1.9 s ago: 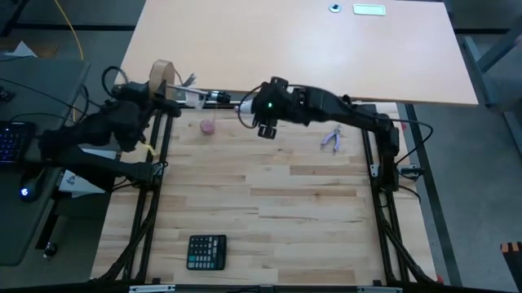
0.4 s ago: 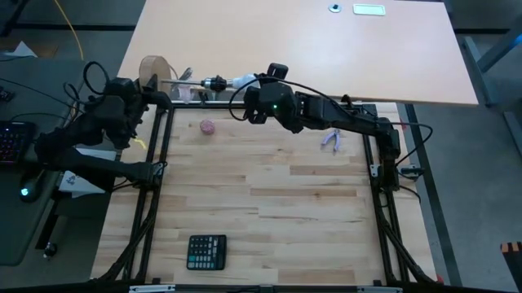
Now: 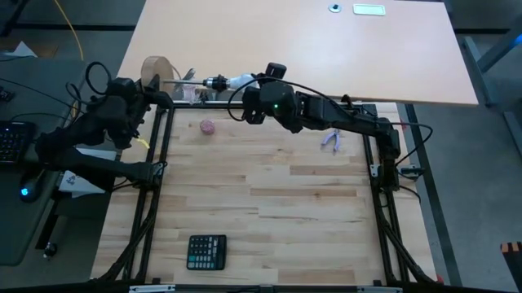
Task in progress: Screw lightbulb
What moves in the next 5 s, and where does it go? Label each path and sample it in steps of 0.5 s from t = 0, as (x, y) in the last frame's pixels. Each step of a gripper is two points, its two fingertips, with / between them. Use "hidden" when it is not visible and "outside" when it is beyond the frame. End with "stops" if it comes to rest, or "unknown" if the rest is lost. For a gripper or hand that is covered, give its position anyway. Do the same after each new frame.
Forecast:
lamp with round wooden base: (177, 78) (180, 75) (182, 75) (184, 76) (185, 75) (187, 76) (189, 76) (191, 76) (193, 78) (195, 80) (197, 81)
white lightbulb: (242, 82) (245, 80) (247, 80) (246, 86) (248, 86) (250, 88) (252, 89) (253, 91) (253, 95) (253, 99) (253, 103)
robot's left gripper: (149, 74)/(156, 74) (152, 71)/(159, 72) (155, 70)/(163, 71) (158, 70)/(165, 71) (160, 71)/(168, 72) (164, 71)/(172, 73) (167, 72)/(175, 74) (168, 71)/(176, 73) (172, 72)/(180, 74) stops
robot's right gripper: (248, 87)/(252, 76) (250, 87)/(254, 76) (252, 88)/(257, 77) (251, 92)/(256, 82) (250, 96)/(255, 86) (253, 97)/(258, 86) (253, 99)/(258, 89) (253, 102)/(258, 92) (254, 107)/(258, 98) (255, 116)/(259, 107) (254, 117)/(259, 109)

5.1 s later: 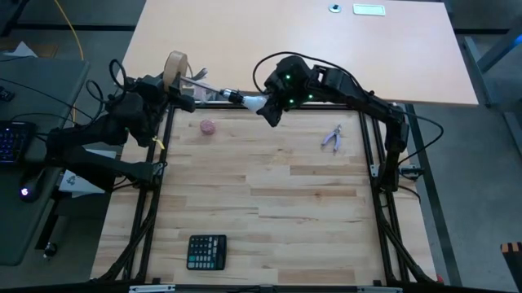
lamp with round wooden base: (197, 81) (201, 82) (205, 85) (207, 86) (203, 83) (198, 81) (187, 74) (182, 72) (185, 76) (174, 69) (162, 63)
white lightbulb: (254, 103) (257, 109) (258, 118) (259, 122) (259, 119) (255, 115) (250, 101) (248, 90) (249, 88) (248, 77) (242, 55)
robot's left gripper: (175, 72)/(183, 75) (182, 73)/(189, 76) (187, 74)/(194, 79) (190, 74)/(197, 79) (185, 70)/(192, 74) (181, 68)/(188, 72) (170, 65)/(178, 69) (157, 61)/(165, 64) (158, 63)/(166, 66) (144, 61)/(152, 62) (126, 55)/(133, 54)
robot's right gripper: (254, 117)/(259, 110) (258, 122)/(261, 117) (261, 129)/(264, 125) (263, 134)/(266, 131) (260, 131)/(263, 129) (257, 129)/(260, 126) (255, 120)/(256, 116) (254, 88)/(255, 82) (255, 83)/(255, 76) (253, 79)/(257, 68) (250, 54)/(256, 41)

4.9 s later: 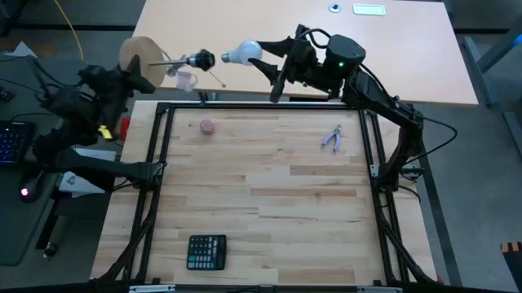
lamp with round wooden base: (162, 63) (162, 63) (166, 66) (170, 71) (174, 71) (174, 69) (174, 67) (176, 62) (177, 57) (177, 50) (177, 42)
white lightbulb: (243, 54) (240, 61) (238, 69) (237, 72) (237, 74) (239, 71) (241, 69) (243, 63) (245, 57) (248, 52) (250, 46)
robot's left gripper: (129, 56)/(136, 55) (130, 56)/(136, 55) (134, 59)/(140, 58) (141, 62)/(146, 62) (144, 62)/(149, 63) (147, 64)/(152, 64) (149, 59)/(155, 60) (152, 57)/(158, 58) (151, 51)/(157, 52) (150, 45)/(157, 47) (151, 39)/(159, 41)
robot's right gripper: (251, 58)/(256, 45) (247, 65)/(252, 50) (246, 74)/(249, 60) (244, 77)/(247, 62) (244, 79)/(247, 64) (244, 79)/(247, 64) (245, 76)/(249, 60) (244, 73)/(249, 58) (243, 69)/(249, 54) (244, 65)/(251, 52) (247, 59)/(255, 49)

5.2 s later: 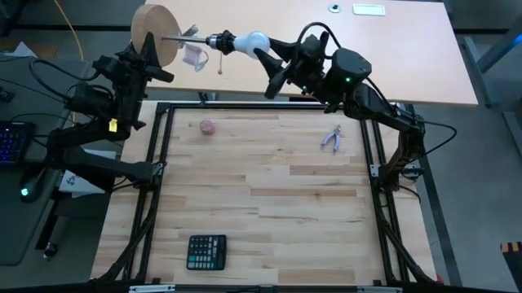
lamp with round wooden base: (176, 39) (174, 34) (172, 31) (172, 31) (175, 33) (180, 35) (186, 43) (180, 53) (215, 91) (250, 129) (263, 150)
white lightbulb: (251, 45) (252, 46) (251, 50) (250, 51) (250, 52) (255, 58) (256, 65) (245, 60) (264, 87) (282, 114) (292, 129)
robot's left gripper: (151, 37)/(159, 39) (149, 33)/(158, 36) (147, 32)/(158, 37) (148, 33)/(159, 37) (148, 33)/(159, 37) (152, 34)/(162, 39) (147, 33)/(157, 37) (146, 44)/(154, 45) (187, 81)/(191, 82) (239, 119)/(239, 118) (253, 148)/(255, 145)
robot's right gripper: (247, 58)/(255, 49) (249, 54)/(257, 51) (252, 53)/(256, 59) (255, 51)/(257, 59) (256, 53)/(258, 61) (251, 54)/(258, 64) (255, 52)/(264, 61) (274, 53)/(287, 54) (300, 88)/(317, 71) (317, 90)/(334, 73) (322, 90)/(339, 74)

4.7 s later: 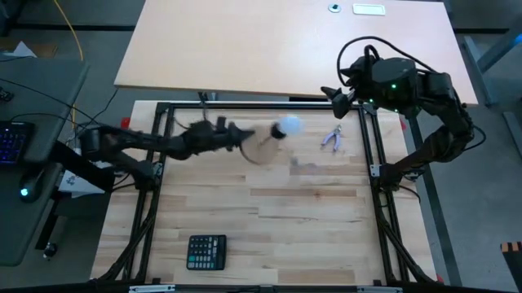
lamp with round wooden base: (263, 144) (262, 155) (254, 152) (248, 150) (245, 142) (235, 123) (221, 98) (198, 76) (193, 72) stops
white lightbulb: (290, 125) (293, 131) (282, 126) (272, 121) (265, 116) (256, 109) (266, 113) (254, 99) stops
robot's left gripper: (253, 133)/(254, 131) (249, 151)/(252, 148) (239, 148)/(241, 145) (235, 149)/(237, 146) (235, 146)/(236, 144) (226, 116)/(226, 115) (209, 93)/(213, 94) (171, 57)/(178, 61) (162, 57)/(169, 60) stops
robot's right gripper: (322, 88)/(339, 71) (322, 90)/(338, 74) (320, 127)/(328, 106) (285, 164)/(294, 151) (282, 165)/(291, 156) (299, 124)/(305, 115) (308, 92)/(308, 95) (286, 96)/(283, 111) (262, 90)/(257, 106) stops

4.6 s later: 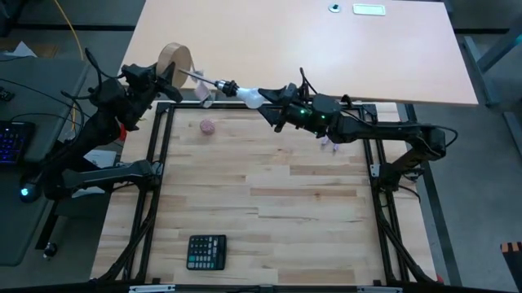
lamp with round wooden base: (193, 73) (194, 74) (196, 74) (197, 75) (198, 83) (201, 92) (204, 103) (206, 113) (203, 113) (198, 114) (206, 113)
white lightbulb: (250, 97) (252, 97) (253, 98) (253, 99) (253, 104) (254, 109) (257, 117) (259, 122) (257, 116) (264, 99) (286, 86)
robot's left gripper: (164, 59)/(171, 62) (166, 59)/(172, 62) (170, 59)/(176, 62) (170, 60)/(176, 62) (174, 71)/(180, 73) (180, 77)/(186, 79) (184, 89)/(190, 90) (187, 101)/(193, 102) (187, 104)/(192, 104) (175, 106)/(180, 106) (181, 95)/(186, 96)
robot's right gripper: (259, 90)/(256, 105) (259, 89)/(257, 104) (259, 90)/(257, 103) (258, 94)/(257, 102) (255, 101)/(257, 104) (255, 112)/(258, 107) (258, 119)/(261, 107) (261, 127)/(259, 117) (261, 119)/(258, 112) (263, 106)/(262, 99) (289, 87)/(296, 75)

